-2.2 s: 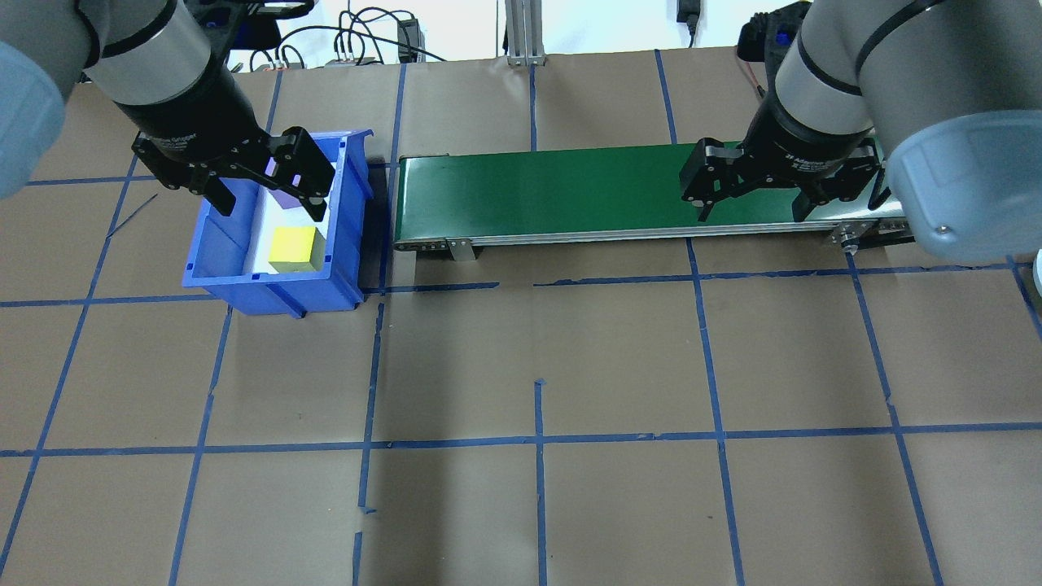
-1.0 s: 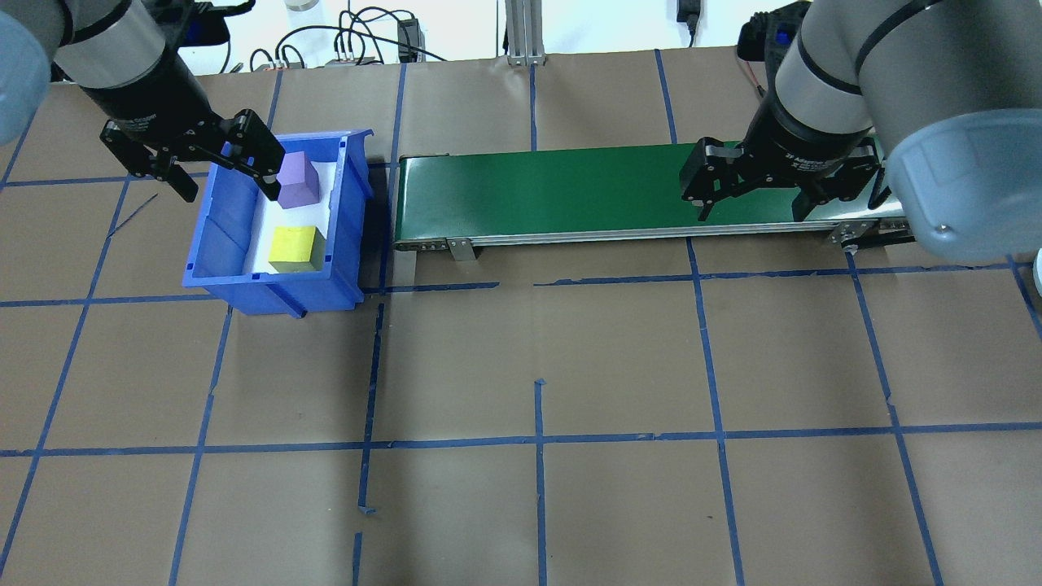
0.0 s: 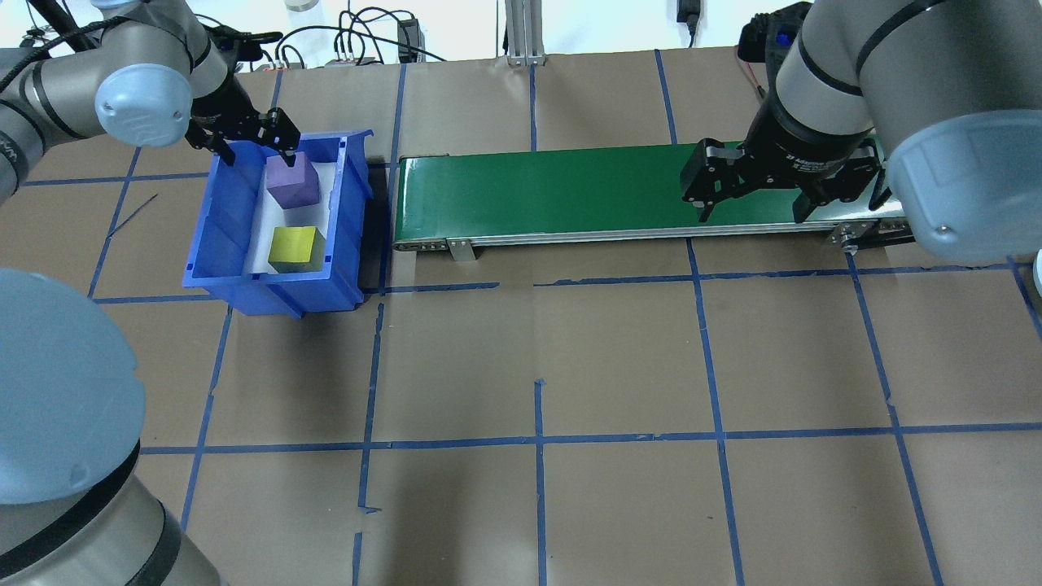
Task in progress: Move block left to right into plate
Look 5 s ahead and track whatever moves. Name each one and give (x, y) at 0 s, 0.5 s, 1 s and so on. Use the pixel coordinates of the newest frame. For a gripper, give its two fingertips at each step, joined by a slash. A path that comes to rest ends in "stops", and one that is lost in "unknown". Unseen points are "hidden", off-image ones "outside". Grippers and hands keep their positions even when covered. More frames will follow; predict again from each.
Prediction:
purple block: (295, 181) (295, 181) (295, 181) (295, 181) (279, 160) (327, 139) (409, 172) (440, 193) (462, 190) (486, 188) (507, 187)
robot's left gripper: (235, 161)/(291, 163) (257, 170)/(312, 168) (268, 176)/(320, 174) (292, 182)/(313, 183) (282, 166)/(303, 167) (321, 130)/(345, 134) (418, 170)/(443, 173) (416, 182)/(473, 190) (400, 147)/(460, 154) (282, 143)/(343, 150) (254, 199)/(311, 204)
robot's right gripper: (703, 214)/(792, 216) (702, 218)/(791, 219) (702, 218)/(791, 219) (702, 218)/(791, 220) (702, 219)/(791, 221) (701, 220)/(790, 221) (702, 220)/(790, 222) (701, 221)/(790, 222) (701, 221)/(790, 222) (701, 228)/(788, 230) (697, 199)/(779, 197)

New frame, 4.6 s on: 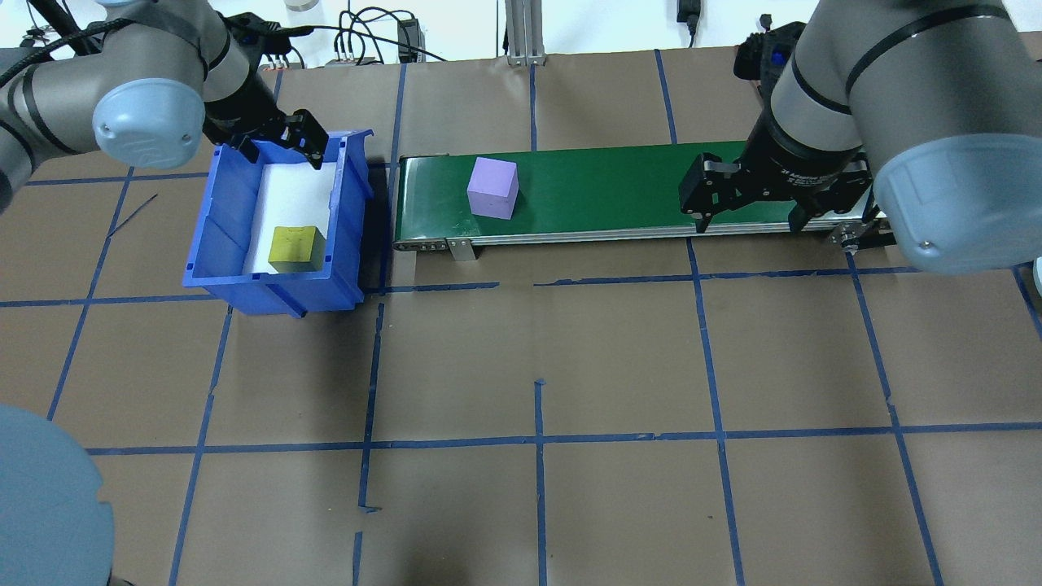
purple block: (493, 187) (514, 187) (537, 186) (559, 185) (581, 183) (604, 182) (626, 182) (640, 182) (687, 166) (798, 145) (957, 174)
yellow block: (295, 249) (295, 249) (295, 249) (294, 249) (287, 230) (296, 180) (363, 136) (450, 178) (470, 199) (488, 199) (508, 197)
robot's left gripper: (260, 159)/(319, 165) (257, 214)/(313, 219) (264, 236)/(317, 240) (284, 249)/(320, 251) (292, 243)/(312, 244) (270, 171)/(292, 172) (360, 124)/(384, 124) (450, 185)/(478, 186) (436, 183)/(494, 188) (409, 137)/(473, 141) (324, 127)/(406, 129)
robot's right gripper: (700, 225)/(788, 226) (694, 176)/(773, 176) (657, 131)/(724, 139) (629, 128)/(688, 143) (614, 135)/(669, 152) (609, 141)/(662, 159) (609, 154)/(661, 173) (622, 178)/(644, 186) (655, 168)/(674, 172) (780, 144)/(801, 141) (962, 185)/(983, 178)

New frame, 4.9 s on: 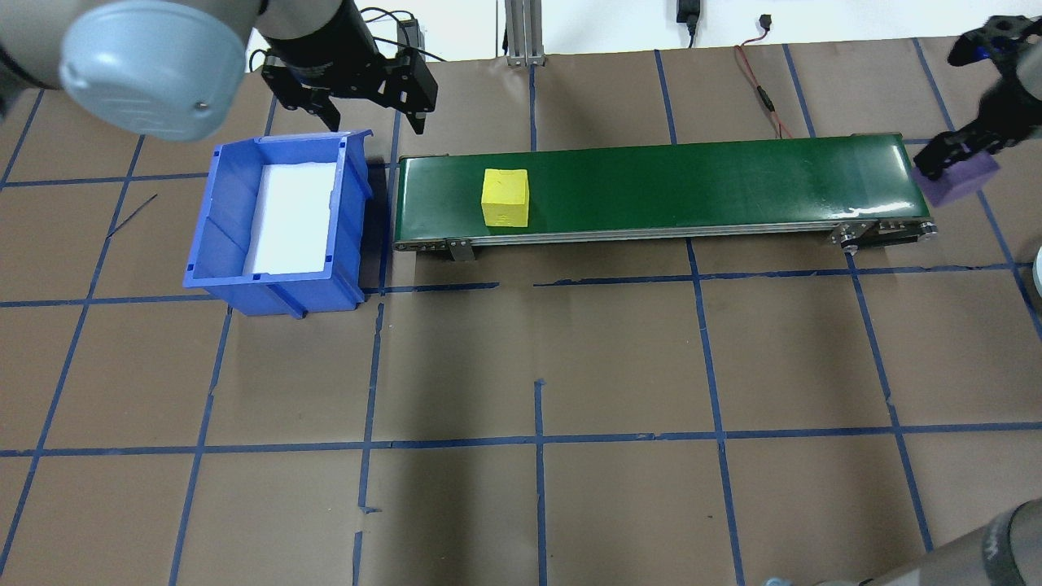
yellow block: (505, 197) (527, 195) (550, 194) (573, 193) (597, 192) (620, 191) (643, 190) (666, 189) (688, 188) (710, 187) (738, 187)
robot's left gripper: (341, 127)/(419, 128) (288, 158)/(376, 159) (267, 181)/(358, 183) (263, 194)/(353, 197) stops
robot's right gripper: (932, 175)/(953, 169) outside outside outside (1023, 226)/outside (844, 165)/(903, 164) (732, 146)/(788, 156) (692, 158)/(746, 172) (686, 169)/(739, 183) (685, 168)/(738, 182) (706, 186)/(732, 190)

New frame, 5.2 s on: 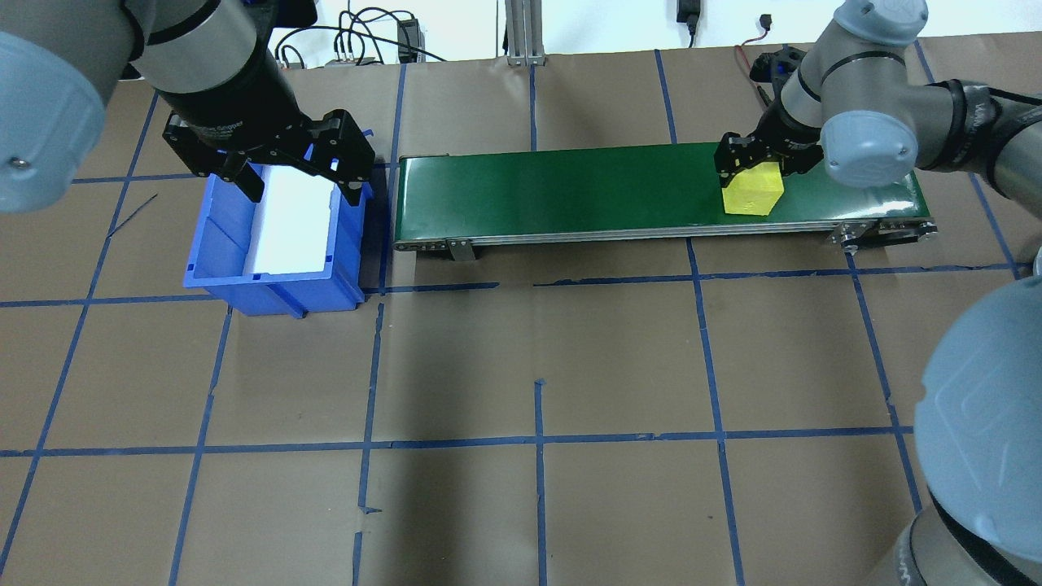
yellow block: (752, 187) (855, 177) hidden hidden hidden hidden hidden hidden hidden hidden hidden
robot's right gripper: (730, 184)/(756, 185) (825, 176)/(856, 168) outside outside outside outside outside (989, 241)/outside (862, 163)/(949, 155) (741, 144)/(830, 144) (722, 149)/(810, 152)

